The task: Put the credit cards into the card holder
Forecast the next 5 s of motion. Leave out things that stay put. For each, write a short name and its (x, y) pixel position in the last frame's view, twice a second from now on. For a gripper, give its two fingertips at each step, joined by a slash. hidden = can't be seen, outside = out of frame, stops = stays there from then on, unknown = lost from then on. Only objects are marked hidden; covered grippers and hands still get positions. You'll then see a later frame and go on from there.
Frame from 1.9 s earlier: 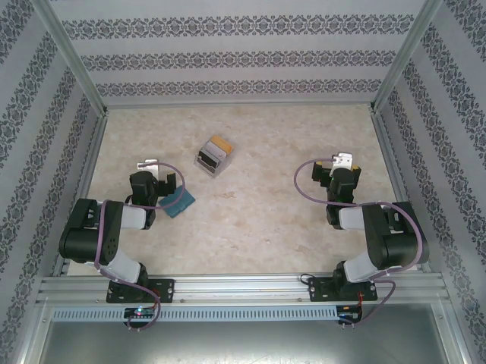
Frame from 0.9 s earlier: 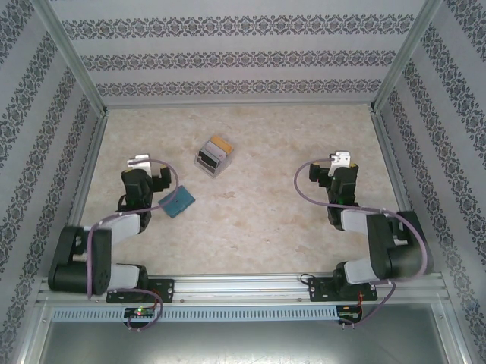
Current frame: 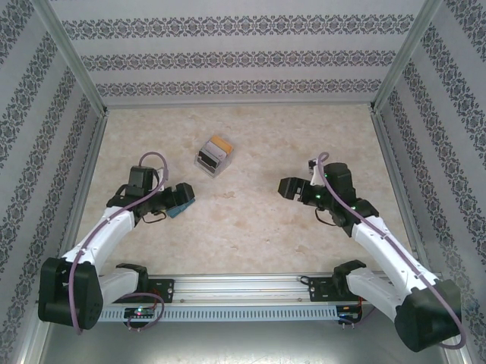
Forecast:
teal card holder: (177, 202) (183, 203) (210, 216) (221, 221) (221, 221) (229, 226) stops
robot's left gripper: (172, 202)/(192, 194) (182, 207)/(202, 199) (209, 210)/(227, 202) (200, 213)/(214, 204) (209, 217)/(222, 209) (217, 225)/(223, 222) (212, 224)/(221, 219) (217, 224)/(224, 221) (225, 219)/(225, 219) stops
robot's right gripper: (280, 185)/(297, 189) (274, 195)/(291, 200) (258, 210)/(266, 212) (231, 221)/(236, 222) (231, 220)/(235, 222) (237, 218)/(242, 220) (237, 218)/(242, 220) (238, 219)/(243, 220) (240, 217)/(246, 219) (232, 218)/(241, 219) (235, 220)/(237, 220)

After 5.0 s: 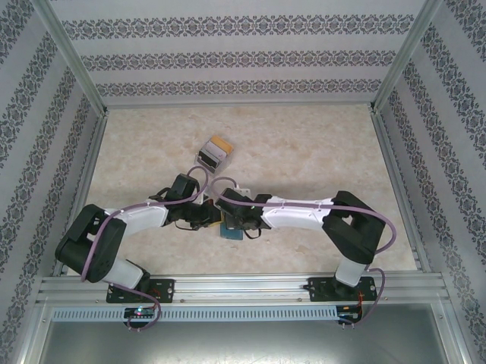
clear stand with cards: (215, 155) (215, 155) (215, 155) (215, 155) (215, 155) (225, 165) (237, 178) (250, 190) stops
black credit card: (207, 161) (207, 161) (207, 161) (207, 161) (207, 161) (216, 170) (229, 182) (241, 194) (241, 194) (242, 195) hidden
robot's left gripper: (222, 220)/(223, 220) (221, 219)/(222, 219) (213, 222)/(220, 219) (194, 180)/(213, 170) (197, 142)/(213, 131) (208, 147)/(221, 135) (228, 170)/(243, 159) (249, 176)/(265, 168) (229, 161)/(249, 154) (180, 198)/(202, 187) (176, 200)/(197, 188)
robot's right gripper: (235, 220)/(237, 220) (260, 227)/(264, 227) (260, 222)/(268, 222) (264, 194)/(276, 196) (260, 199)/(274, 202) (259, 198)/(273, 201) (262, 199)/(276, 202) (267, 200)/(279, 203) (255, 198)/(267, 198) (240, 192)/(249, 188) (241, 193)/(250, 187)

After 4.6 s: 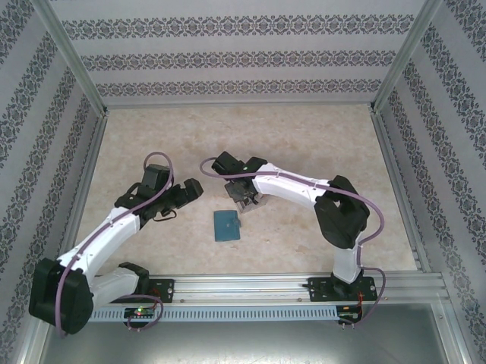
clear stand with cards: (250, 190) (251, 190) (251, 189) (253, 188) (259, 187) stops
black credit card: (242, 196) hidden hidden hidden hidden (260, 172) (251, 173) (251, 171) (252, 172) (254, 173) (257, 175)
robot's left gripper: (178, 202)/(199, 190) (175, 202)/(196, 190) (175, 203)/(196, 191) (176, 205)/(197, 192) (178, 206)/(199, 193) (209, 192)/(221, 180) (240, 176)/(247, 167) (245, 171)/(246, 169) (246, 170)/(246, 170) (249, 168)/(249, 168) (240, 178)/(247, 170)
robot's right gripper: (239, 193)/(249, 188) (241, 193)/(250, 187) (245, 189)/(253, 183) (248, 186)/(251, 184) (249, 181)/(249, 181) (264, 173)/(264, 173) (259, 172)/(259, 172) (259, 172)/(259, 172) (256, 172)/(258, 175) (257, 171)/(259, 174) (260, 175)/(260, 175)

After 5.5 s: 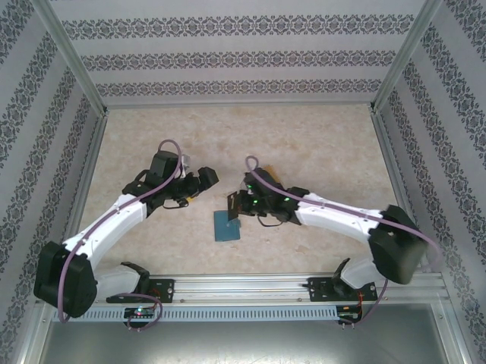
black credit card: (233, 206) (245, 216) (250, 218) (254, 221) (256, 222) (256, 222) (255, 222) (255, 221) (256, 221) (259, 221) (264, 222)
robot's left gripper: (199, 193)/(218, 181) (190, 206)/(212, 197) (201, 216)/(227, 216) (211, 213)/(237, 219) (210, 216)/(236, 222) (206, 216)/(232, 222) (209, 220)/(235, 225) (209, 219)/(235, 224) (210, 215)/(229, 218) (203, 223)/(210, 224) (224, 225)/(224, 225)
robot's right gripper: (236, 205)/(236, 205) (247, 214)/(247, 214) (260, 221)/(260, 221) (260, 221)/(260, 221) (261, 221)/(261, 221) (261, 221)/(261, 221) (261, 220)/(261, 220) (260, 220)/(261, 220) (261, 220)/(261, 220) (265, 220)/(265, 220) (280, 221)/(280, 221)

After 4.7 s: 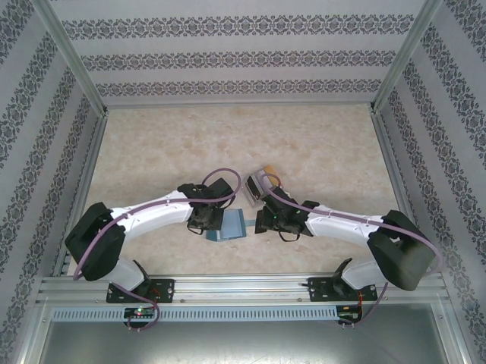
teal card holder: (226, 226) (238, 227) (250, 227) stops
black credit card: (261, 221) (266, 222) (270, 223) (270, 222) (270, 221) (268, 221) (265, 221) (255, 218) (251, 224) stops
robot's left gripper: (210, 224)/(210, 224) (229, 224)/(230, 224) (233, 225)/(234, 225) (234, 226)/(234, 226) (234, 226)/(234, 226) (234, 226)/(234, 226) (234, 226)/(234, 226) (236, 225)/(236, 225) (228, 225)/(235, 225) (209, 222)/(228, 221) (222, 225)/(230, 225)
robot's right gripper: (267, 220)/(267, 221) (284, 215)/(284, 215) (272, 220)/(272, 220) (271, 220)/(271, 220) (271, 219)/(271, 219) (271, 221)/(271, 221) (267, 221)/(267, 221) (256, 217)/(256, 217) stops

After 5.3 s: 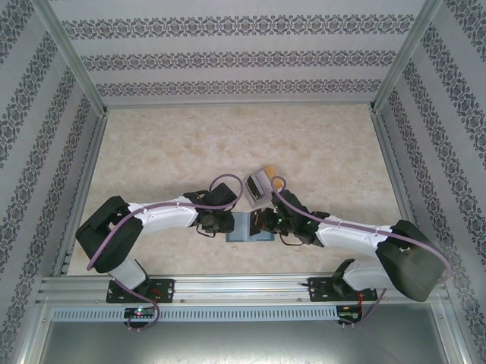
black credit card: (257, 222) (252, 222) (248, 221) (248, 221) (248, 223) (248, 224) (244, 224) (242, 224) (240, 224) stops
robot's right gripper: (258, 221)/(258, 221) (253, 222)/(253, 222) (250, 221)/(250, 221) (251, 222)/(251, 222) (246, 223)/(247, 223) (249, 225)/(255, 226) (243, 225)/(250, 225) (251, 224)/(256, 224) (247, 225)/(249, 225) (245, 224)/(248, 224) (255, 223)/(258, 223)

